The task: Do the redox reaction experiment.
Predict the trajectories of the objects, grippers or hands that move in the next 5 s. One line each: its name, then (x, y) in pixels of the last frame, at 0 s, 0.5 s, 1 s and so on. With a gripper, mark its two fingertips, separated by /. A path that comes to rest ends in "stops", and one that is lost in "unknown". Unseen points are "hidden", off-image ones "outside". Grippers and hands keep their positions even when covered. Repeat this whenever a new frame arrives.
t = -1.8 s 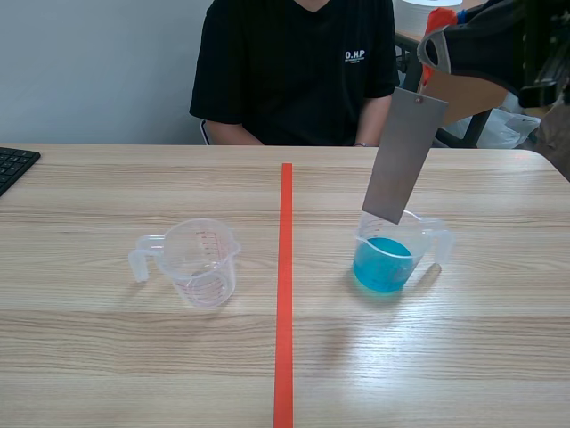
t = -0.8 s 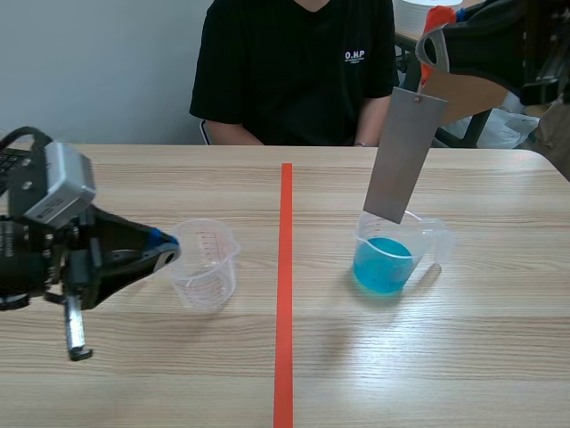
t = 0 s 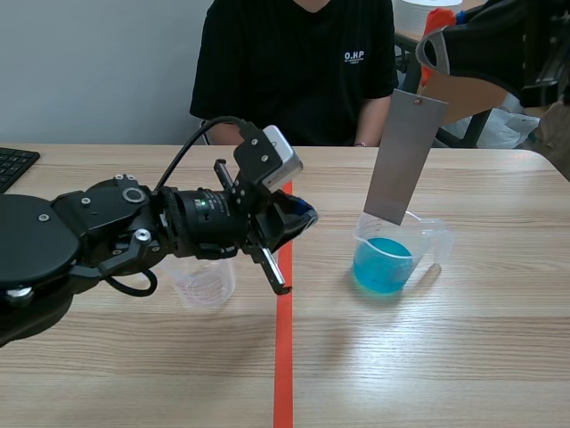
metal plate with red tab: (407, 149) (407, 149) (406, 149) (406, 149) (406, 149) (406, 149) (403, 148) (403, 148) (403, 145) (386, 141) (308, 140)
robot's left gripper: (308, 211)/(308, 211) (323, 203)/(323, 203) (341, 205)/(341, 205) (343, 202)/(343, 202) (343, 203)/(343, 203) (343, 203)/(343, 203) (345, 199)/(345, 199) (281, 205)/(281, 205) (106, 281)/(106, 281) outside outside
robot's right gripper: (428, 51)/(429, 50) (427, 51)/(429, 49) (427, 50)/(428, 49) (427, 50)/(428, 49) (427, 50)/(428, 49) (427, 50)/(428, 49) (426, 48)/(427, 47) (426, 47)/(427, 46) (426, 47)/(427, 46) (415, 29)/(416, 28) (341, 3)/(342, 1)

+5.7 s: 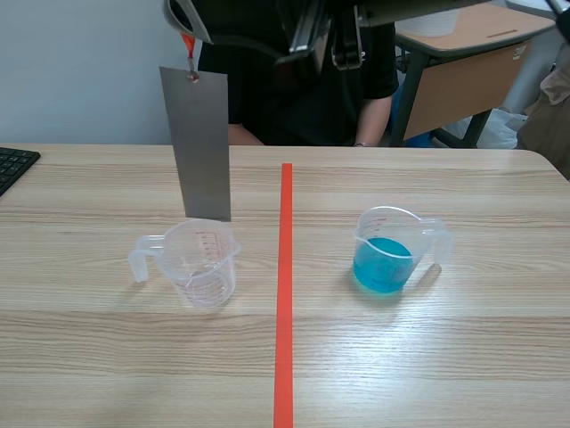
metal plate with red tab: (199, 138) (179, 158) (169, 178) (180, 199) (202, 218) (202, 227) (184, 248) (177, 265) stops
robot's right gripper: (183, 10)/(184, 8) (118, 46)/(120, 44) (141, 87)/(143, 85) (154, 115)/(155, 113) (180, 147)/(181, 146) (180, 166)/(181, 164) (154, 204)/(170, 180) (69, 241)/(125, 180) (45, 178)/(113, 125) (194, 183)/(240, 128) (312, 240)/(354, 185)

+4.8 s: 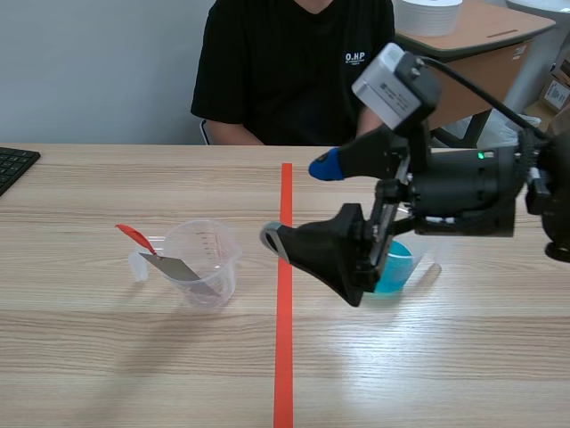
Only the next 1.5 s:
robot's left gripper: outside outside outside/(47, 289) (8, 180)/(84, 238)
robot's right gripper: (265, 230)/(306, 172) (379, 229)/(427, 174) (413, 272)/(467, 195) (426, 257)/(482, 182)

